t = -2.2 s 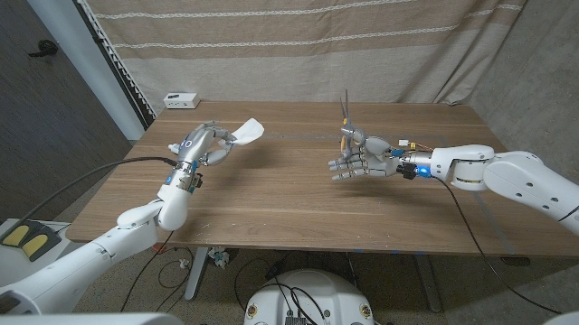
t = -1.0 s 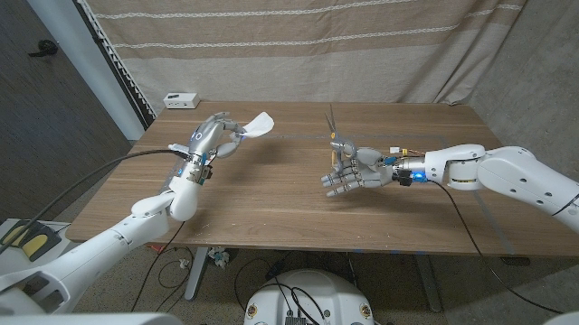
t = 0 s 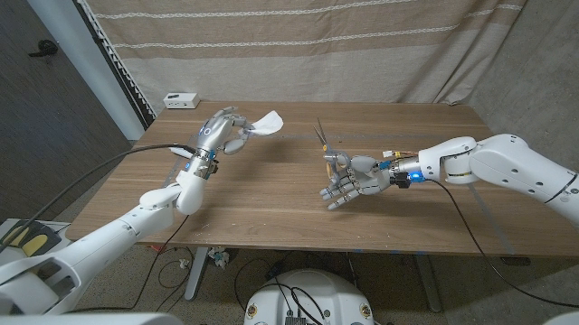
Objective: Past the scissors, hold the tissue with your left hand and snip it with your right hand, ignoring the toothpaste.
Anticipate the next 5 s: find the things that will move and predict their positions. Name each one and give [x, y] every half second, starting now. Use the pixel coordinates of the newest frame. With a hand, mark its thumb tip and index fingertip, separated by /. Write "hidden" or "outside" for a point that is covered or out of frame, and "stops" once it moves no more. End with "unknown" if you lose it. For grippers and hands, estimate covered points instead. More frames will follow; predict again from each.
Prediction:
white tissue: [266, 125] [270, 123] [274, 123] [277, 123] [279, 123] [281, 123] [283, 126] [284, 127] stops
grey and yellow scissors: [328, 153] [326, 154] [324, 155] [323, 157] [322, 159] [320, 161] [319, 165] stops
left robot hand: [248, 133]/[253, 128] [251, 131]/[257, 126] [255, 129]/[261, 125] [258, 129]/[264, 125] [261, 128]/[266, 125] [263, 128]/[268, 125] [265, 130]/[270, 127] [266, 130]/[272, 128] stops
right robot hand: [325, 156]/[320, 192] [322, 158]/[320, 194] [320, 160]/[319, 196] [319, 162]/[319, 198] [318, 164]/[321, 200] [317, 167]/[322, 202] [316, 171]/[322, 206] stops

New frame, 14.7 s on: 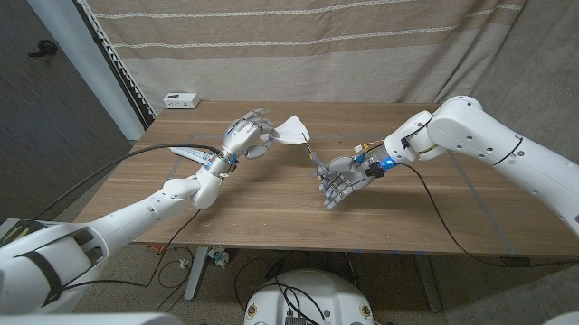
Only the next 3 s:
white tissue: [290, 132] [290, 137] [290, 140] [288, 140] [285, 139] [282, 138] [280, 139]
left robot hand: [272, 138]/[279, 136] [271, 139]/[278, 137] [270, 139]/[276, 139] [268, 140]/[274, 139] [265, 140]/[271, 138] [262, 141]/[268, 138] [260, 142]/[266, 139]
right robot hand: [312, 174]/[325, 202] [313, 175]/[325, 193] [314, 176]/[324, 186] [315, 175]/[323, 186] [315, 174]/[323, 185] [315, 170]/[323, 182] [314, 169]/[321, 181]

